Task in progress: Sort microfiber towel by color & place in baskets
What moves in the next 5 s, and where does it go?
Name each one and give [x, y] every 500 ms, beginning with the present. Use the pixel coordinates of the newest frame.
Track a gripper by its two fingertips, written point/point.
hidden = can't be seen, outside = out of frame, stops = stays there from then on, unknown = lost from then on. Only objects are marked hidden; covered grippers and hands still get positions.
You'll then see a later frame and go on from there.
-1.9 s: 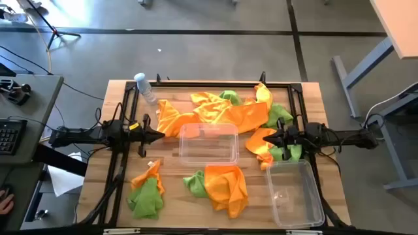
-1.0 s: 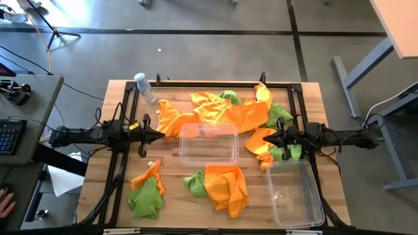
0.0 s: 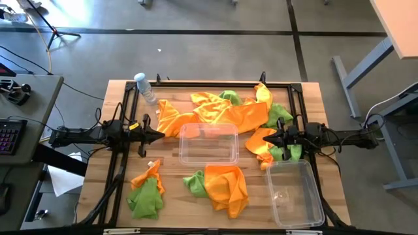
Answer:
robot's left gripper: [165, 136]/[165, 136] [165, 136]/[165, 136] [165, 136]/[165, 136] [164, 133]/[164, 133] [163, 113]/[163, 113] [174, 96]/[174, 96] [177, 96]/[178, 97] [170, 105]/[173, 106] [166, 111]/[168, 113] [172, 117]/[174, 119] [172, 121]/[175, 125]

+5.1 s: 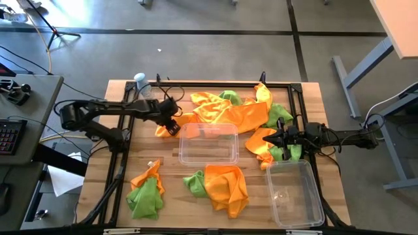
orange microfiber towel: [175, 123] [167, 113] [162, 103] [193, 99] [206, 110] [207, 130] [205, 144] [210, 146] [212, 149] stops
robot's left gripper: [171, 122]/[175, 126] [167, 116]/[167, 116] [166, 88]/[166, 88] [186, 79]/[186, 79] [204, 91]/[204, 91] [206, 113]/[206, 113] [206, 131]/[206, 131] [214, 125]/[214, 125] [219, 138]/[219, 139] [212, 140]/[216, 143] [201, 139]/[207, 144]

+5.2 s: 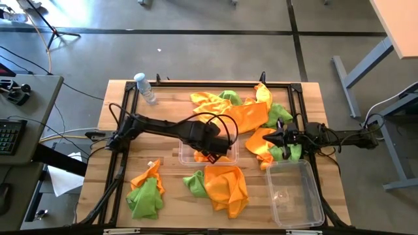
orange microfiber towel with tag: [232, 119] [232, 119] [232, 119] [232, 119] [232, 119] [232, 119] [232, 119] [232, 119] [233, 117] [234, 115] [233, 102]
robot's left gripper: [202, 139]/[207, 145] [208, 136]/[211, 143] [210, 129]/[212, 137] [202, 127]/[204, 134] [176, 120]/[178, 127] [164, 119]/[166, 125] [164, 121]/[166, 127] [164, 121]/[166, 127] [164, 119]/[166, 125] [163, 117]/[165, 123] [163, 116]/[165, 121]
robot's right gripper: [263, 137]/[263, 137] [263, 133]/[263, 133] [263, 128]/[263, 128] [264, 120]/[264, 120] [255, 105]/[255, 105] [260, 101]/[262, 100] [259, 106]/[267, 104] [256, 110]/[261, 108] [259, 109]/[259, 108] [259, 99]/[259, 99] [250, 78]/[250, 78]

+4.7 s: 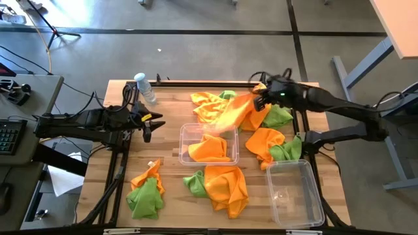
orange microfiber towel with tag: [234, 112] [233, 95] [221, 94] [217, 112] [212, 130] [212, 141] [215, 145] [212, 146] stops
robot's right gripper: [257, 90]/[257, 90] [244, 71]/[244, 71] [230, 60]/[230, 60] [216, 76]/[216, 76] [216, 108]/[216, 108] [200, 124]/[200, 124] [216, 133]/[216, 133] [205, 146]/[205, 146] [205, 147]/[205, 147] [203, 149]/[203, 149] [195, 147]/[199, 146]

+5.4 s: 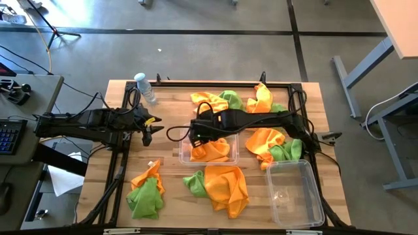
green microfiber towel: [278, 116] [278, 116] [278, 116] [278, 116] [278, 116] [278, 116] [277, 116] [276, 115] [275, 107] [268, 115] [261, 123]
robot's left gripper: [162, 120]/[164, 127] [162, 121]/[164, 127] [162, 120]/[164, 127] [164, 117]/[166, 123] [171, 117]/[174, 123] [172, 117]/[176, 122] [172, 117]/[176, 122] [172, 116]/[175, 122] [171, 115]/[175, 120] [171, 115]/[175, 120] [173, 120]/[176, 126]
robot's right gripper: [204, 136]/[209, 134] [222, 133]/[222, 133] [242, 129]/[242, 129] [263, 123]/[263, 123] [276, 113]/[277, 113] [277, 113]/[284, 111] [275, 118]/[281, 116] [280, 118]/[281, 118] [280, 92]/[280, 92] [284, 90]/[284, 90] [270, 113]/[270, 113]

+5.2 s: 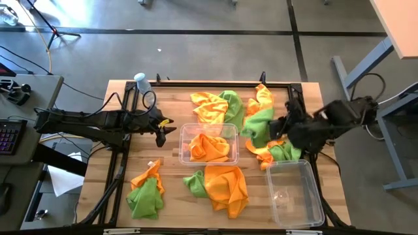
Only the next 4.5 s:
green microfiber towel: [258, 127] [275, 164] [292, 202] [285, 204] [284, 196] [285, 192] stops
robot's right gripper: [269, 124]/[269, 124] [278, 179]/[278, 179] [313, 210]/[313, 210] [297, 202]/[297, 202] [298, 193]/[298, 193] [289, 190]/[289, 190] [290, 192]/[290, 192] [290, 197]/[290, 195] [296, 197]/[295, 190] [282, 177]/[282, 175]

